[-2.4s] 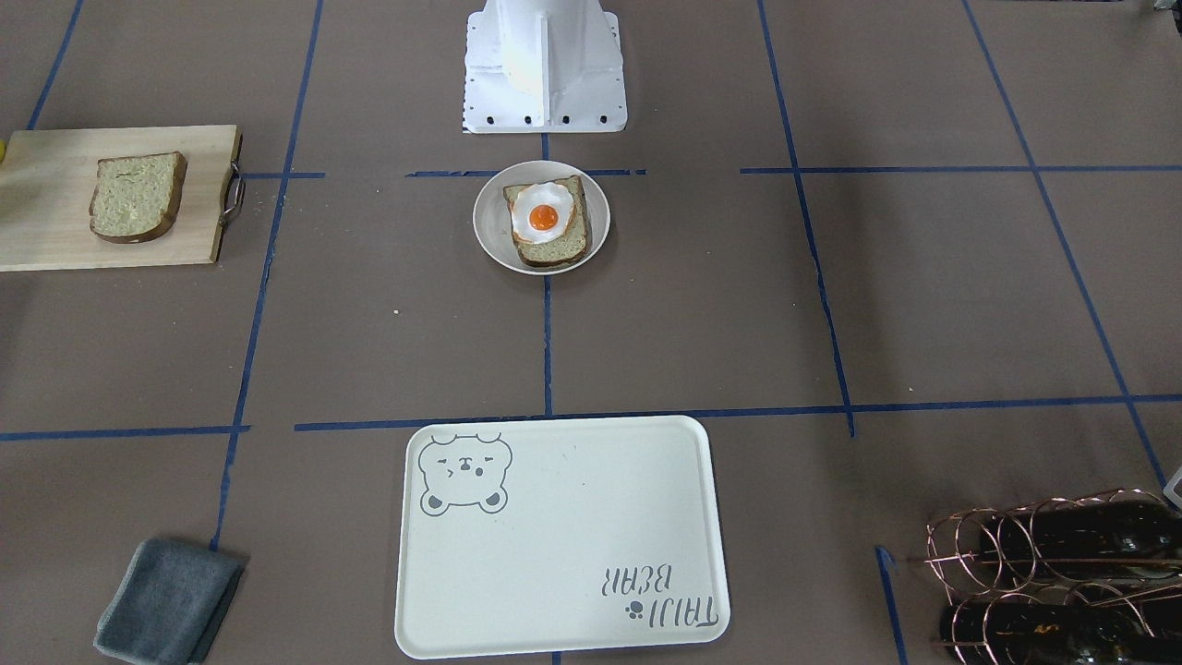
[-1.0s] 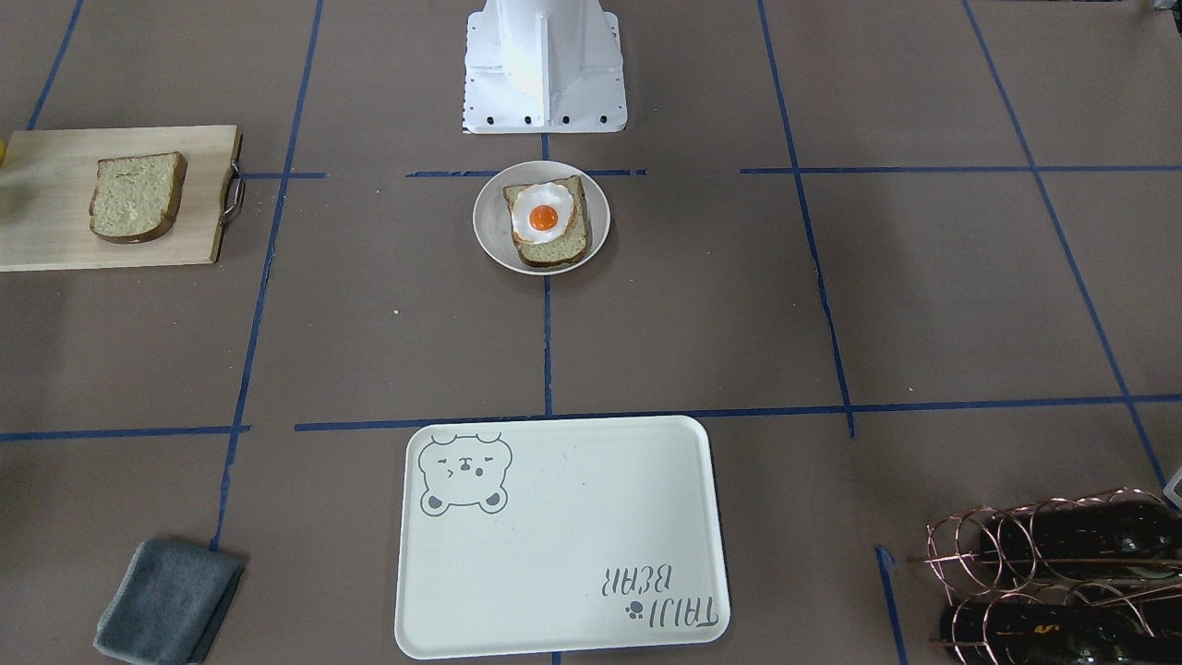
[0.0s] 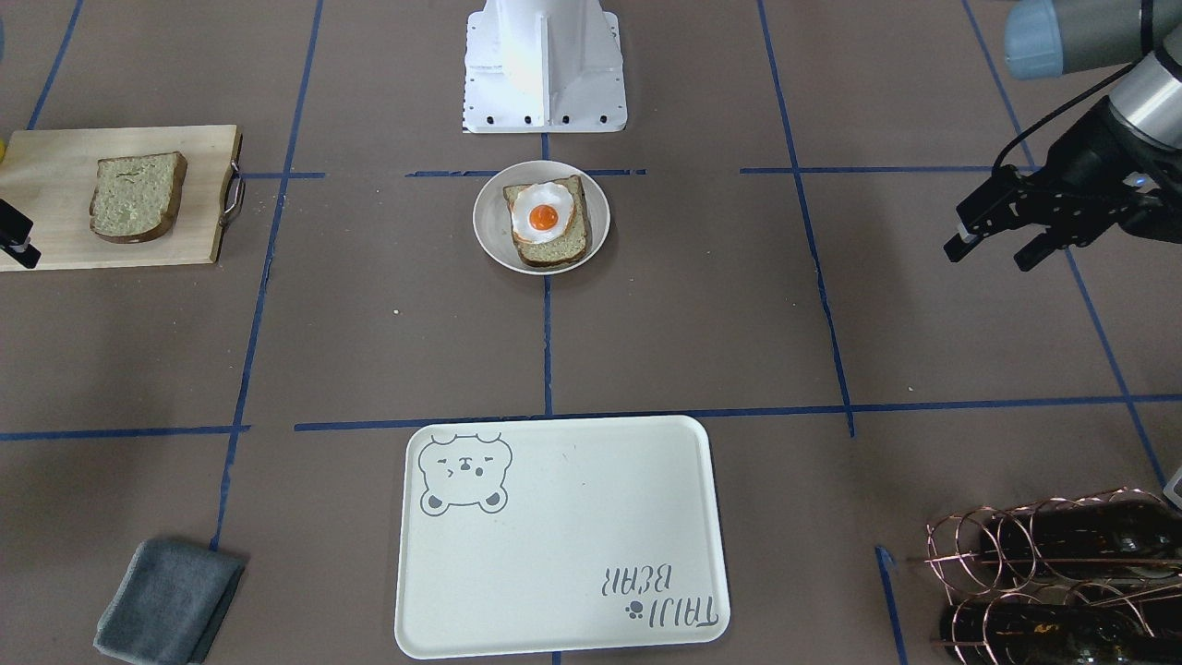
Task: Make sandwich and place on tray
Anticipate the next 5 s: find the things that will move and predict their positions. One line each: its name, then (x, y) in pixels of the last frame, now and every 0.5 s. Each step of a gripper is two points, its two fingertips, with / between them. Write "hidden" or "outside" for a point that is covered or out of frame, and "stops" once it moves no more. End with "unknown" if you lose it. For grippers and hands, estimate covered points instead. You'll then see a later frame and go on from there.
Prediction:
plain bread slice: (137, 196) (137, 196) (137, 196) (137, 196) (137, 196) (137, 196) (137, 196) (147, 195) (163, 194) (190, 193) (271, 195)
robot's left gripper: (1016, 266)/(951, 256) (899, 251)/(836, 244) (814, 240)/(752, 235) (794, 235)/(733, 231) stops
robot's right gripper: (32, 262)/outside (69, 207)/(3, 213) (97, 196)/(37, 202) (119, 206)/(62, 210) (123, 204)/(76, 208) (117, 202)/(84, 204) (116, 201)/(92, 203) (109, 203)/(105, 203) (125, 200)/(120, 200) (150, 192)/(147, 193) (211, 197)/(209, 199)

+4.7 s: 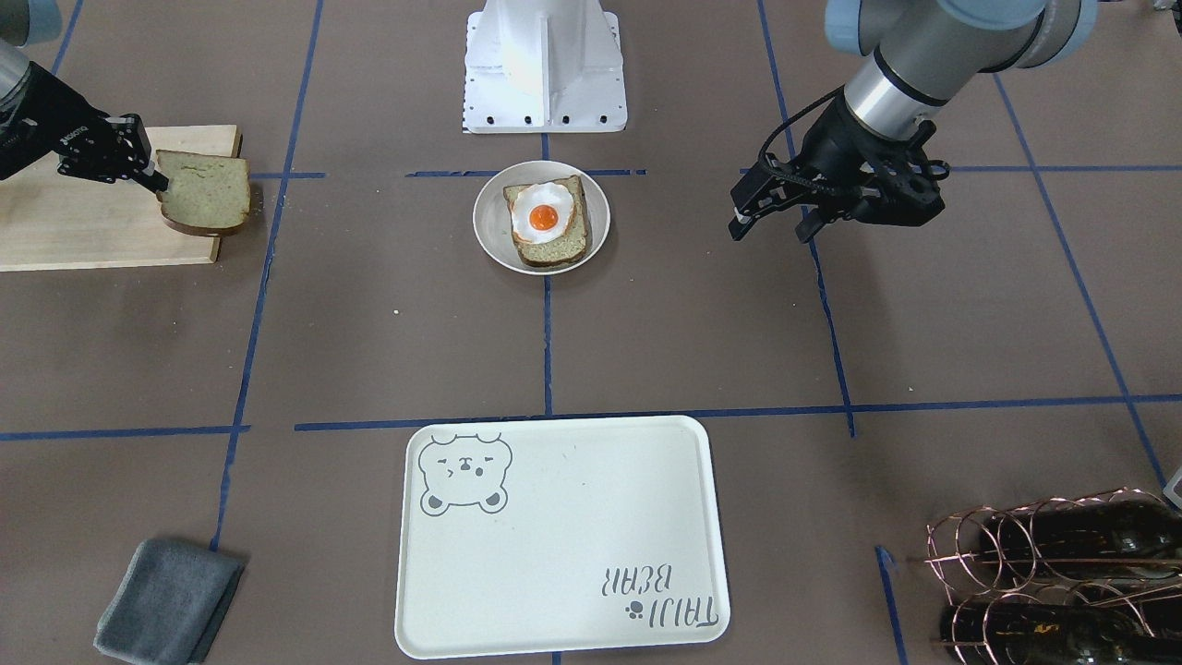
plain bread slice: (203, 192) (317, 197) (432, 201) (524, 205) (543, 205) stops
robot's left gripper: (797, 238)/(736, 234) (797, 239)/(737, 236) (799, 239)/(739, 237) (801, 240)/(740, 239) (803, 242)/(742, 241) (803, 244)/(743, 242) (798, 244)/(738, 244) (729, 224)/(671, 225) (668, 205)/(618, 207) (640, 211)/(605, 214) (626, 206)/(599, 208)
robot's right gripper: (166, 189)/(163, 191) (257, 207)/(255, 209) (408, 220)/(406, 221) (497, 204)/(494, 205) (512, 205)/(509, 207) (513, 210)/(506, 213) (516, 206)/(472, 227) (454, 237)/(400, 247) (394, 253)/(330, 261) (337, 256)/(268, 267) (329, 245)/(260, 258)

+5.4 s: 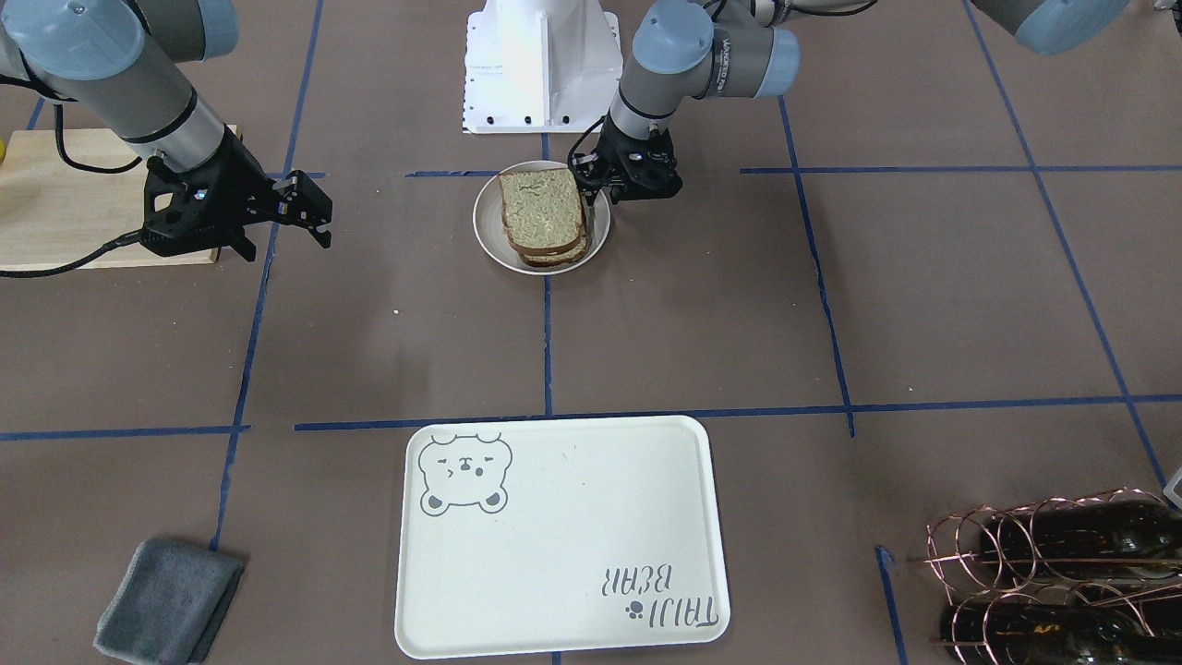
plain bread slice: (541, 211) (533, 208) (524, 206) (512, 217) (502, 238) (526, 342) (552, 453) (569, 526) (571, 531) stops
round white plate: (541, 218) (535, 215) (529, 213) (516, 225) (504, 246) (527, 346) (551, 454) (567, 524) stops
bread slice with egg: (547, 222) (540, 219) (533, 217) (521, 227) (509, 248) (529, 344) (551, 447) (565, 515) (565, 520) stops
robot's left gripper: (612, 199)/(589, 200) (602, 201)/(591, 202) (593, 198)/(590, 198) (579, 194)/(576, 194) (566, 209)/(564, 210) (575, 292)/(573, 293) (594, 401)/(592, 403) (601, 453)/(600, 455) (602, 455)/(599, 460) (618, 439)/(607, 454) (685, 349)/(649, 372)
robot's right gripper: (327, 244)/(258, 257) (318, 242)/(249, 254) (283, 237)/(213, 248) (194, 241)/(118, 256) (122, 235)/(42, 254) (81, 231)/outside (43, 233)/outside (40, 231)/outside (38, 231)/outside (31, 230)/outside outside

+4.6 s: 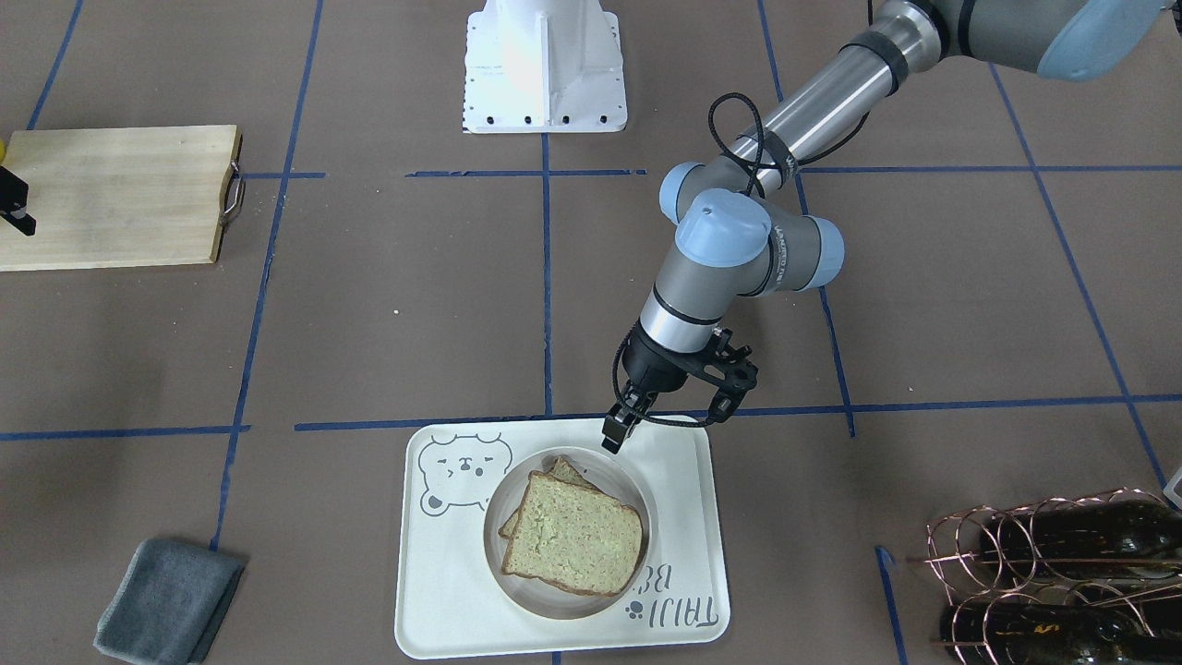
robot's left gripper: (622, 432)/(610, 448) (702, 334)/(660, 357) (849, 286)/(785, 301) (1017, 277)/(941, 282) outside/(1108, 236) outside outside outside stops
robot's right gripper: (29, 230)/outside outside outside outside outside outside outside outside outside stops

